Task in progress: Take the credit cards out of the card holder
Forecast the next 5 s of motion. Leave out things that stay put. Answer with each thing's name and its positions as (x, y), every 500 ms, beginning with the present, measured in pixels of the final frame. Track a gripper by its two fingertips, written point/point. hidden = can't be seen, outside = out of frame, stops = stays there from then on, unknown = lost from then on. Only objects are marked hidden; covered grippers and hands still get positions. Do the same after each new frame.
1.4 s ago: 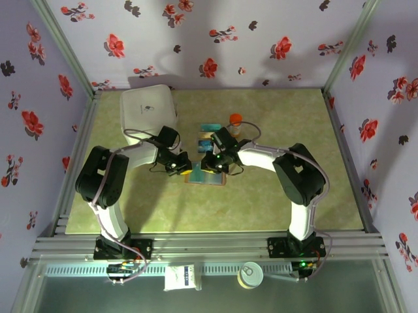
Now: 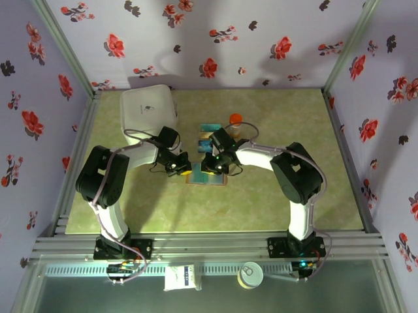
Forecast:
teal credit card: (200, 172) (200, 172) (200, 172) (200, 172) (200, 172) (200, 173) (201, 173) (205, 173) (211, 172) (213, 165) (217, 137)
robot's left gripper: (191, 171)/(191, 171) (190, 170)/(190, 170) (191, 168)/(191, 168) (193, 170)/(193, 170) (193, 170)/(193, 170) (194, 171)/(194, 171) (195, 172)/(195, 172) (194, 172)/(194, 172) (195, 173)/(195, 173) (194, 167)/(194, 167) (185, 165)/(185, 165)
robot's right gripper: (203, 171)/(207, 172) (203, 168)/(207, 169) (203, 168)/(207, 169) (204, 170)/(208, 171) (205, 171)/(209, 172) (206, 172)/(211, 173) (204, 171)/(207, 172) (209, 170)/(210, 171) (214, 170)/(215, 170) (215, 164)/(216, 164) (222, 133)/(222, 133)

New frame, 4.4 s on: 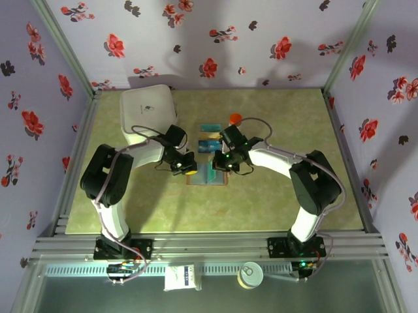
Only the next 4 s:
teal credit card: (212, 171) (218, 141) (213, 124) (210, 124) (210, 127) stops
robot's left gripper: (196, 171)/(196, 171) (187, 163)/(187, 163) (182, 167)/(182, 167) (180, 166)/(180, 166) (179, 165)/(179, 165) (162, 152)/(174, 147) (128, 148)/(151, 144) (119, 148)/(142, 149) (115, 147)/(138, 146)
robot's right gripper: (215, 168)/(215, 168) (221, 140)/(221, 140) (216, 121)/(216, 121) (212, 123)/(212, 123) (212, 124)/(213, 119) (226, 124)/(235, 111) (263, 144)/(285, 136) (281, 144)/(303, 147) (280, 143)/(302, 147)

